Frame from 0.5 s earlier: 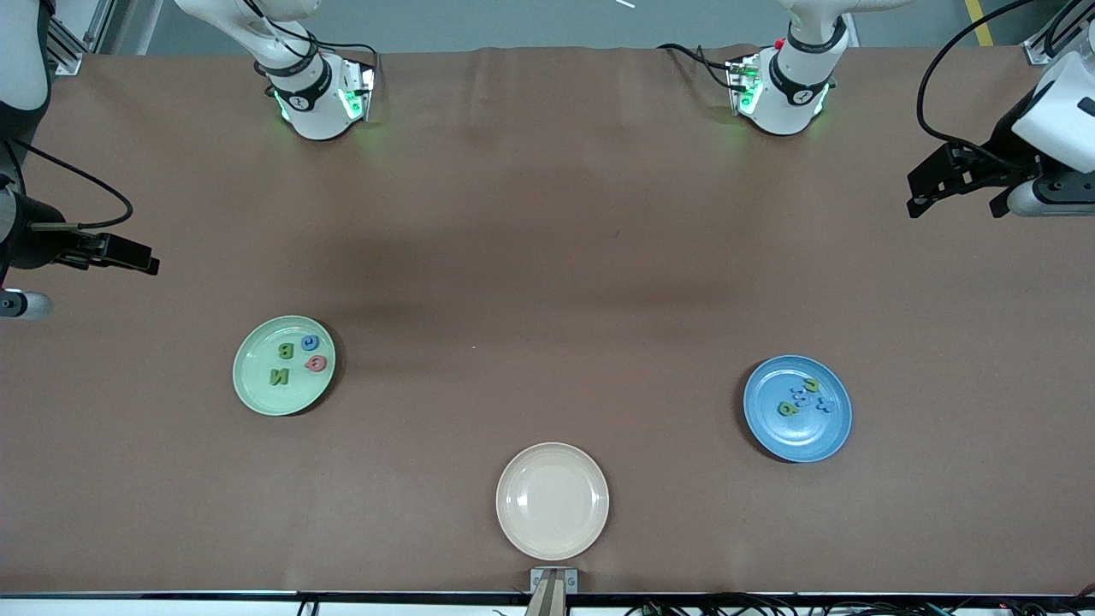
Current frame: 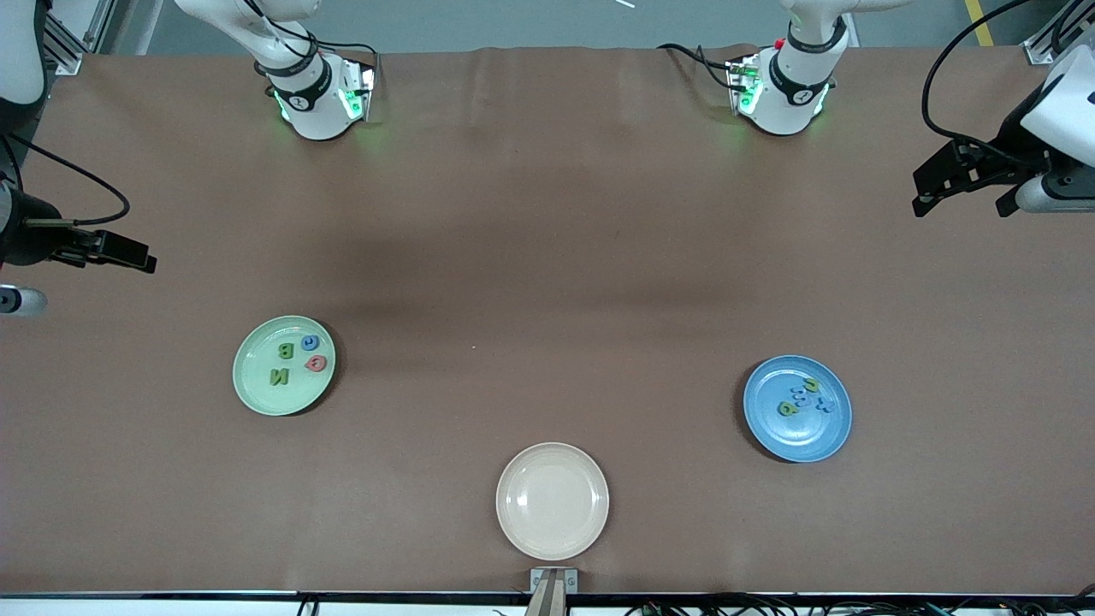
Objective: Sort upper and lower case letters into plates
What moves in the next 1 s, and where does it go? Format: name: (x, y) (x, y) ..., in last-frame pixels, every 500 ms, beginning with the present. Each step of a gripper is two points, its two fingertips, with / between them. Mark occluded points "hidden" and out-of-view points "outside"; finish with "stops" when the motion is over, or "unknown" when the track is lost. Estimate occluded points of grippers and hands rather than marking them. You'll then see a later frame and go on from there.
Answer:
robot's right gripper: (91, 260)/(153, 266) (85, 219)/(146, 224) (85, 211)/(147, 216)

